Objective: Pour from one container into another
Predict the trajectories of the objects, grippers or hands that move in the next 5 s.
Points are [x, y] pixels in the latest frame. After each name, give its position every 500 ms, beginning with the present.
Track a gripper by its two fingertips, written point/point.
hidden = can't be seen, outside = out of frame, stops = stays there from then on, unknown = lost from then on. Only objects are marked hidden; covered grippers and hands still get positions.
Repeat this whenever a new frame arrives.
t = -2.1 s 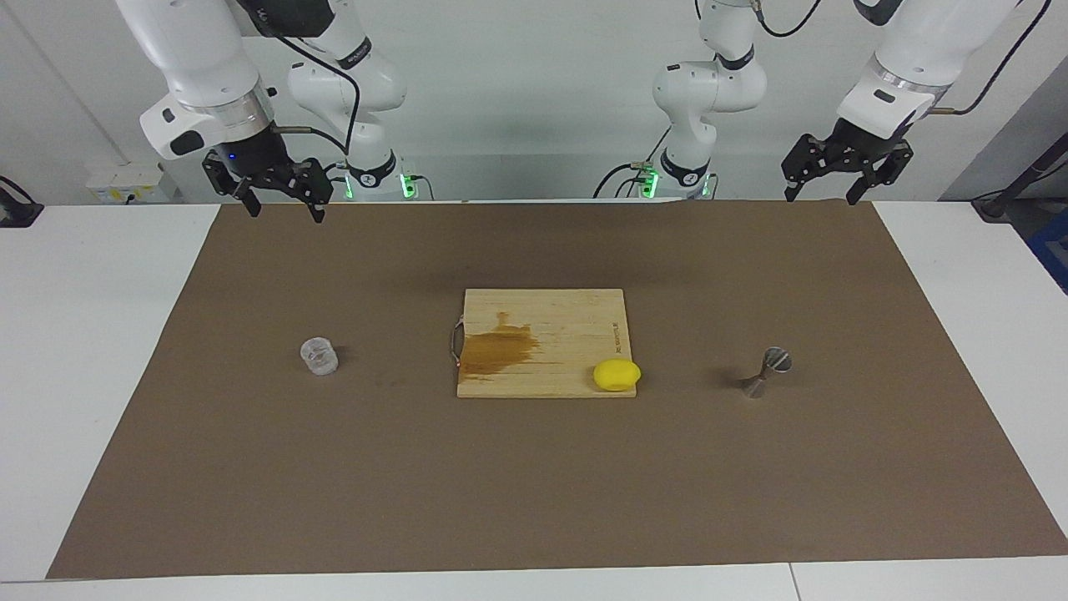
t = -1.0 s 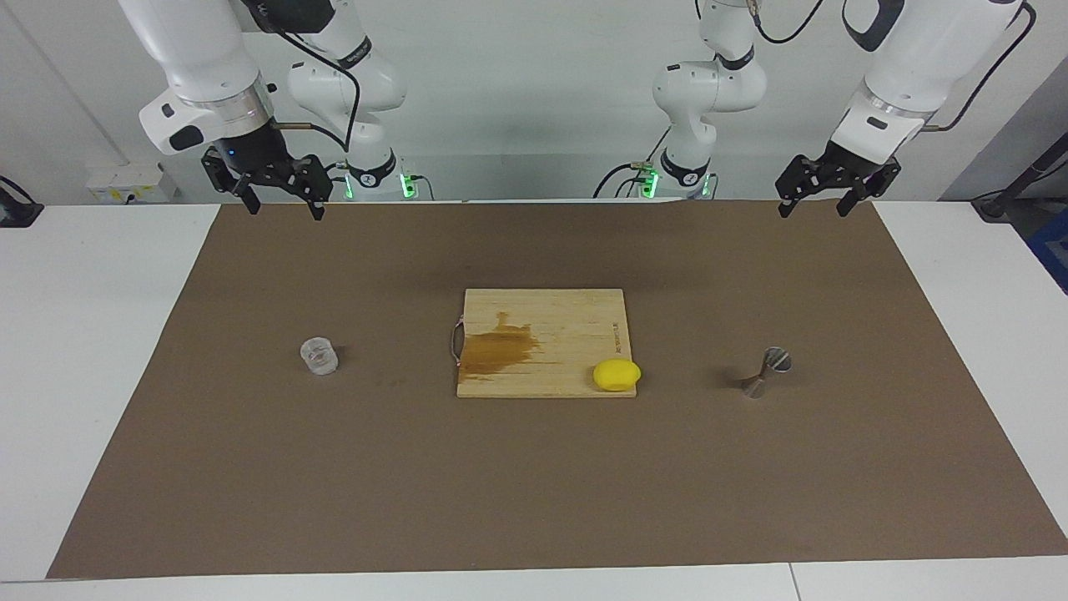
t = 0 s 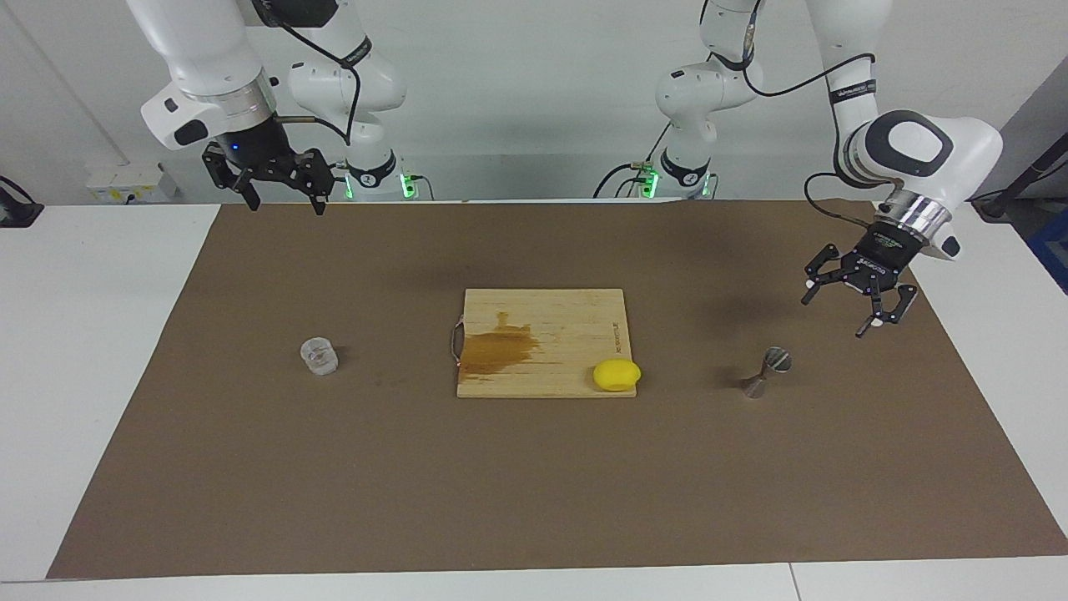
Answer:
metal jigger: [768, 372] [768, 372] [768, 372] [768, 372] [768, 372] [768, 372] [762, 372] [704, 364] [631, 350] [550, 329] [506, 323]
robot's left gripper: [860, 334]/[809, 304] [827, 342]/[778, 317] [810, 350]/[764, 322] [805, 359]/[760, 333] [802, 364]/[757, 340] [800, 370]/[757, 348] [788, 370]/[763, 356] [763, 370]/[738, 353] [632, 345]/[611, 326] [533, 321]/[517, 301] [501, 323]/[487, 303]
robot's right gripper: [258, 205]/[319, 210] [258, 205]/[319, 210] [258, 205]/[319, 210] [258, 205]/[319, 210] [258, 205]/[319, 210] [259, 205]/[320, 209] [260, 205]/[320, 209] [251, 198]/[311, 203] [241, 181]/[302, 186] [236, 201]/[296, 208] [240, 271]/[290, 288]

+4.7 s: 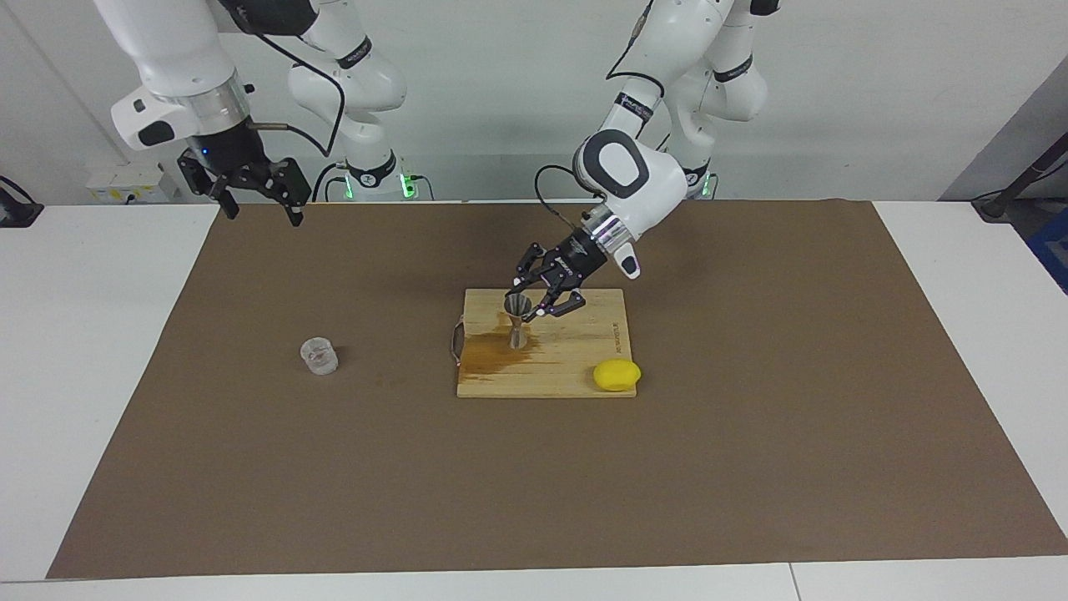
metal jigger: [517, 321] [498, 324] [490, 326] stops
small clear cup: [319, 356] [319, 356] [319, 356] [319, 356] [319, 356] [319, 356] [319, 356] [320, 356] [344, 349] [394, 331] [429, 320]
robot's left gripper: [516, 323]/[501, 303] [498, 326]/[484, 306] [496, 328]/[482, 308] [500, 329]/[477, 292] [510, 319]/[482, 283] [637, 347]/[595, 321] [779, 375]/[735, 357] [797, 365]/[797, 336] [805, 293]/[848, 277] [800, 238]/[852, 233] [801, 221]/[855, 216]
robot's right gripper: [236, 232]/[294, 241] [243, 287]/[286, 309] [260, 322]/[273, 359] [298, 331]/[288, 374] [311, 334]/[297, 375] [323, 339]/[306, 379] [328, 344]/[314, 379] [329, 353]/[321, 374] [362, 345]/[354, 367] [406, 326]/[403, 348] [450, 314]/[451, 335]

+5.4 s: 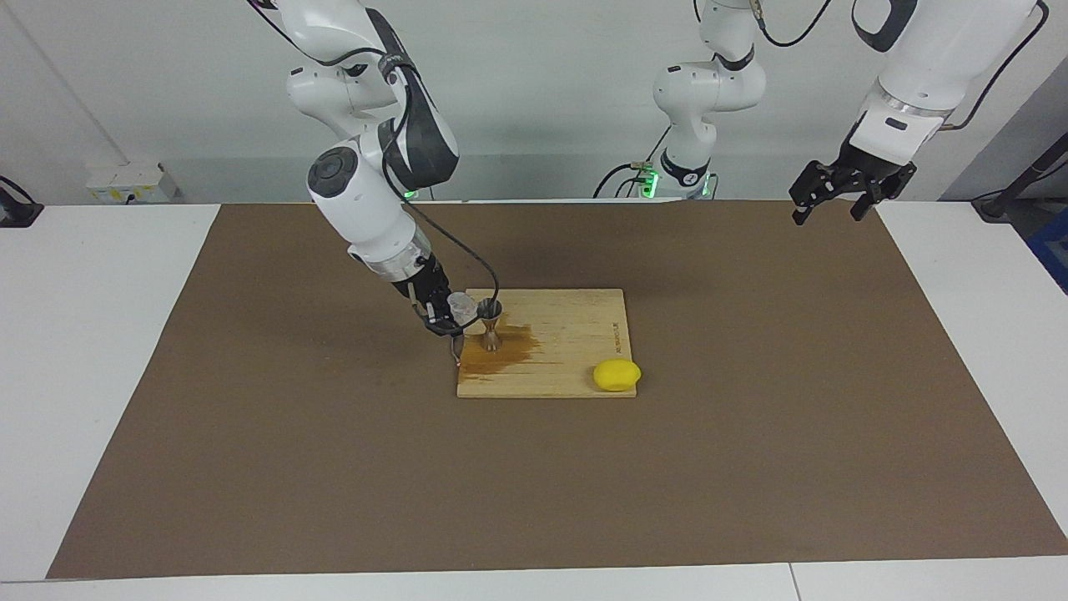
small clear cup: [461, 311] [457, 312] [459, 313] [463, 312] [465, 309] [466, 307] [464, 309] [460, 311] [433, 320] [373, 340] [327, 353]
robot's right gripper: [454, 312]/[457, 333] [451, 313]/[459, 333] [455, 313]/[466, 330] [452, 314]/[466, 331] [455, 312]/[470, 328] [462, 307]/[474, 324] [459, 308]/[470, 326] [457, 309]/[465, 328] [430, 321]/[432, 342] [371, 340]/[364, 363] [332, 349]/[326, 372]

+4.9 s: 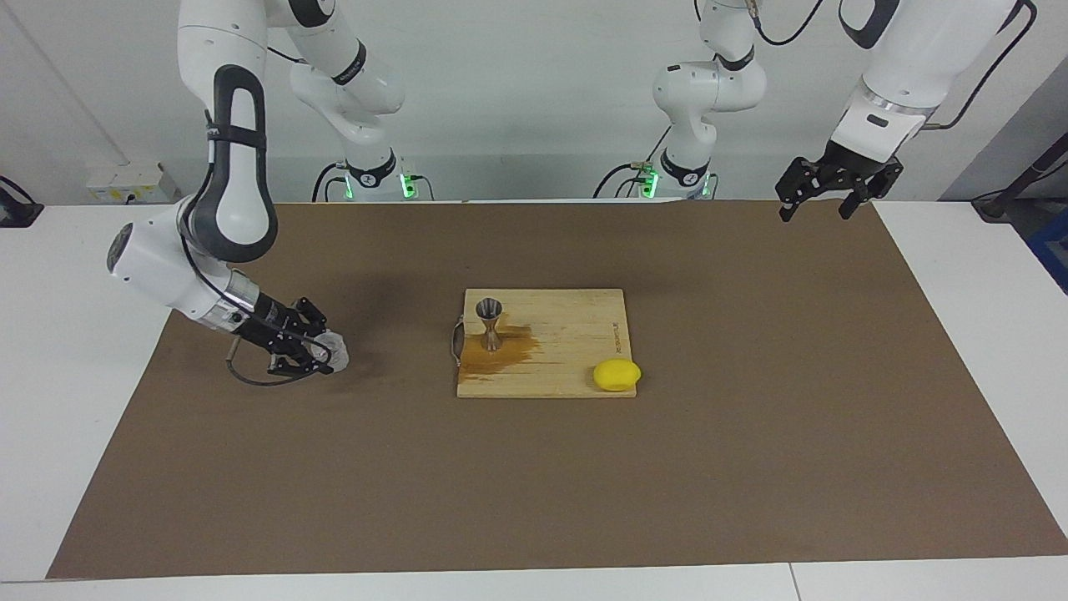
robot's right gripper: [338, 347]/[331, 370] [318, 354]/[312, 376] [320, 353]/[314, 375] [315, 350]/[308, 377] [273, 333]/[262, 371] [272, 326]/[285, 355] [304, 311]/[344, 328] [284, 262]/[339, 270] [244, 225]/[304, 229] stops

